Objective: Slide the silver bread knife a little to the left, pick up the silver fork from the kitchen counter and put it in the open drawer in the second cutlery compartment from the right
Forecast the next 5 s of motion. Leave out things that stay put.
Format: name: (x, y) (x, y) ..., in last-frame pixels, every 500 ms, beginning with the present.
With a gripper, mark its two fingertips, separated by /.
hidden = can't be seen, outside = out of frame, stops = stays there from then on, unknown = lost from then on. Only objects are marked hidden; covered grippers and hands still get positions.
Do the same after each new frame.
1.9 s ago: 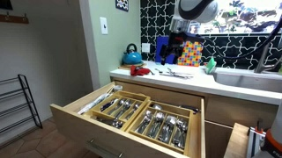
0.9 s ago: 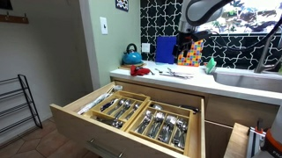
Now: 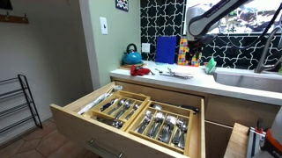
gripper: (197, 59)/(190, 65) (197, 63)/(190, 68) (196, 62)/(189, 67) (196, 64)/(189, 69) (194, 68)/(188, 72) (190, 70)/(184, 74) (188, 71)/(182, 75) (186, 72)/(180, 76) (184, 72)/(179, 77) (183, 73)/(177, 77) (182, 74)/(177, 78)

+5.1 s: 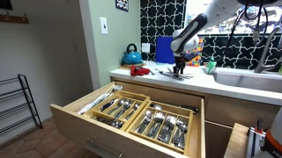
silver fork: (179, 75) (179, 75) (179, 75) (179, 75) (179, 75) (179, 75) (181, 70) (181, 64) (171, 68) (172, 73) (172, 74)
gripper: (182, 74)/(177, 77) (181, 73)/(178, 76) (182, 75)/(179, 77) (181, 75)/(179, 77) (180, 75)/(178, 77) (179, 76)/(179, 77) (183, 71)/(182, 72) (181, 64)/(180, 64) (169, 68)/(167, 68) (172, 71)/(171, 72) (172, 73)/(170, 74)

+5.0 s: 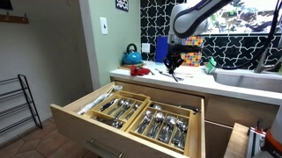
silver fork: (172, 74) (174, 92) (178, 107) (175, 117) (173, 118) (170, 123) (168, 128) (167, 130) stops
gripper: (172, 73)/(170, 74) (173, 91)/(172, 91) (179, 106)/(177, 107) (176, 114)/(174, 115) (175, 115)/(173, 115) (171, 121)/(170, 121) (168, 125)/(166, 125) (171, 125)/(164, 124) (164, 115)/(162, 115) (177, 99)/(170, 100) (196, 74)/(184, 80)

